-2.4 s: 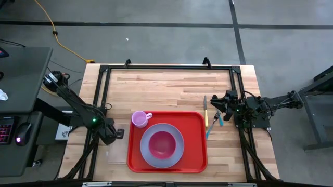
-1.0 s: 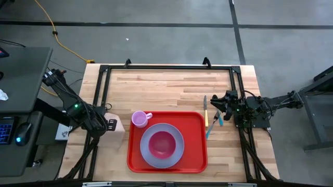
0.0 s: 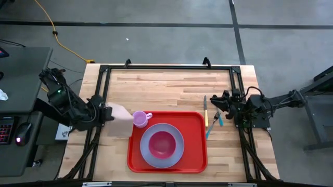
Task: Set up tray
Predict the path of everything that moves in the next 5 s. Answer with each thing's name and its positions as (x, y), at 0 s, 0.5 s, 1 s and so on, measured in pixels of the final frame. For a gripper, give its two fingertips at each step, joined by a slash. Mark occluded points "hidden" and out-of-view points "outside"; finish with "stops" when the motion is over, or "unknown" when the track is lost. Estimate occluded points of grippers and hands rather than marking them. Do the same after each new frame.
white cloth napkin: (120, 121) (126, 116) (136, 121) (144, 119) (152, 117) (157, 115) (160, 114) (164, 114) (167, 115) (170, 116) (171, 116)
robot's left gripper: (114, 119)/(114, 119) (120, 115)/(120, 115) (129, 119)/(129, 119) (140, 122)/(141, 122) (146, 117)/(146, 117) (153, 111)/(153, 111) (156, 111)/(156, 111) (159, 110)/(159, 110) (163, 114)/(163, 114) (165, 112)/(165, 112) (165, 112)/(165, 112)
robot's right gripper: (210, 101)/(210, 100) (202, 106)/(201, 104) (191, 117)/(190, 115) (183, 127)/(181, 123) (182, 118)/(177, 112) (183, 115)/(177, 110) (183, 116)/(177, 111) (182, 115)/(177, 110) (182, 115)/(177, 110) (181, 116)/(178, 113) (180, 115)/(179, 114)

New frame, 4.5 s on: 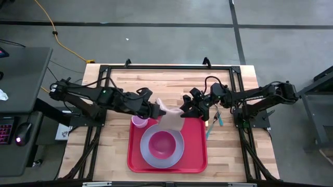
white cloth napkin: (170, 116) (171, 116) (172, 116) (173, 116) (174, 116) (181, 113) (189, 109) (195, 110) (198, 111) stops
robot's left gripper: (165, 112)/(165, 112) (165, 112)/(165, 112) (164, 113)/(165, 114) (163, 115)/(165, 116) (157, 114)/(159, 115) (139, 113)/(141, 115) (128, 114)/(130, 117) (124, 110)/(127, 113) (130, 116)/(132, 119) (130, 115)/(131, 117) (135, 112)/(136, 114)
robot's right gripper: (181, 116)/(178, 113) (180, 115)/(179, 114) (180, 114)/(180, 114) (180, 114)/(180, 114) (181, 115)/(181, 115) (186, 112)/(186, 112) (195, 106)/(195, 106) (201, 107)/(201, 107) (204, 108)/(204, 108) (204, 108)/(204, 108) (204, 104)/(204, 104)

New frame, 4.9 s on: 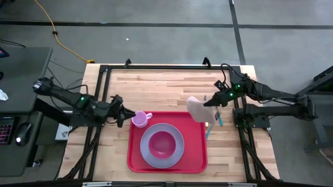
white cloth napkin: (200, 110) (203, 111) (203, 111) (201, 117) (199, 124) (197, 131) (194, 136) (193, 141) (194, 140) (193, 136) (193, 133)
robot's right gripper: (203, 105)/(203, 105) (205, 106)/(205, 106) (205, 107)/(205, 107) (200, 108)/(200, 108) (200, 119)/(200, 119) (201, 127)/(201, 127) (196, 131)/(196, 131) (194, 136)/(194, 136) (195, 134)/(195, 134) (194, 129)/(194, 129) (194, 125)/(194, 125)

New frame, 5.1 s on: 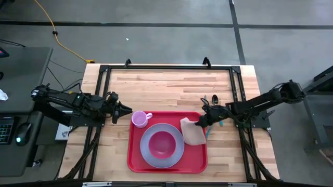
white cloth napkin: (193, 132) (196, 134) (192, 130) (187, 123) (190, 137) (191, 147) (194, 144) (197, 138) (197, 136) (195, 137) (195, 139)
robot's right gripper: (195, 125)/(195, 125) (197, 127)/(197, 127) (193, 126)/(193, 126) (189, 121)/(189, 121) (193, 134)/(193, 134) (192, 144)/(192, 144) (197, 142)/(197, 142) (199, 132)/(199, 132) (201, 129)/(201, 129) (198, 130)/(198, 130) (197, 134)/(197, 134)

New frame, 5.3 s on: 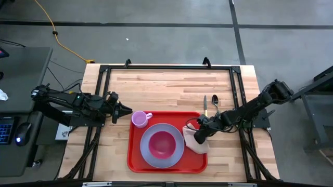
robot's right gripper: (197, 134)/(197, 134) (196, 134)/(197, 133) (197, 133)/(199, 131) (197, 131)/(199, 129) (200, 131)/(202, 130) (206, 137)/(208, 135) (207, 137)/(209, 135) (206, 137)/(208, 135) (204, 139)/(206, 137) (205, 139)/(206, 138) (205, 140)/(205, 140)

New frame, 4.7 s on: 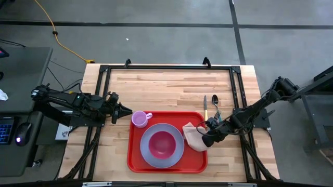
white cloth napkin: (197, 137) (196, 138) (196, 138) (195, 139) (195, 139) (195, 139) (195, 139) (195, 139) (194, 137) (194, 131) (195, 126)
robot's right gripper: (205, 139)/(206, 139) (205, 139)/(205, 139) (204, 139)/(204, 139) (205, 139)/(205, 139) (206, 142)/(207, 141) (204, 144)/(206, 142) (202, 146)/(205, 144) (203, 144)/(203, 144) (201, 142)/(201, 142) (200, 131)/(200, 131) (197, 126)/(197, 126)

